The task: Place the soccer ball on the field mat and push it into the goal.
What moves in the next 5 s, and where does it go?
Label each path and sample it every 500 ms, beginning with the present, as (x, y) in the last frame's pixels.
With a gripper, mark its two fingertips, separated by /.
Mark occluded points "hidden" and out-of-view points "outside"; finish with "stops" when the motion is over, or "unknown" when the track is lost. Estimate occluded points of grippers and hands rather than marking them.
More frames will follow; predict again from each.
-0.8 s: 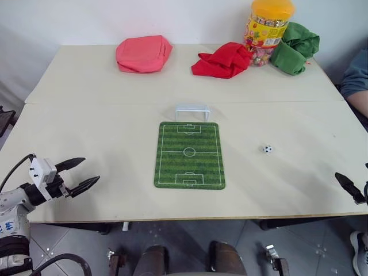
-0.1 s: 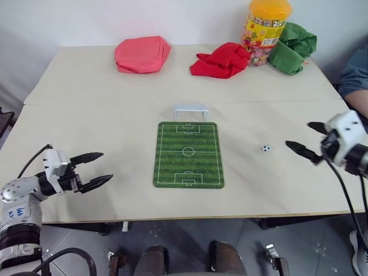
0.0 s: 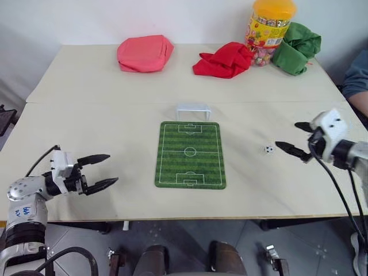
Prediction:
small soccer ball: (269, 149) (267, 145) (263, 138) (235, 136) (199, 167) (185, 180) (186, 179) (187, 179) (186, 179) (187, 179) (185, 132)
left gripper: (110, 156)/(119, 178) (114, 157)/(122, 180) (117, 157)/(125, 180) (121, 161)/(127, 186) (120, 164)/(125, 191) (115, 174)/(119, 201) (114, 177)/(118, 205) (117, 173)/(121, 200) (120, 168)/(124, 194) (124, 165)/(128, 191) (121, 168)/(125, 194)
right gripper: (275, 143)/(294, 124) (266, 145)/(277, 134) (257, 141)/(262, 134) (230, 140)/(233, 132) (196, 171)/(195, 162) (183, 184)/(181, 174) (183, 186)/(181, 172) (182, 188)/(180, 176) (180, 192)/(179, 184) (178, 191)/(178, 187) (193, 132)/(193, 129)

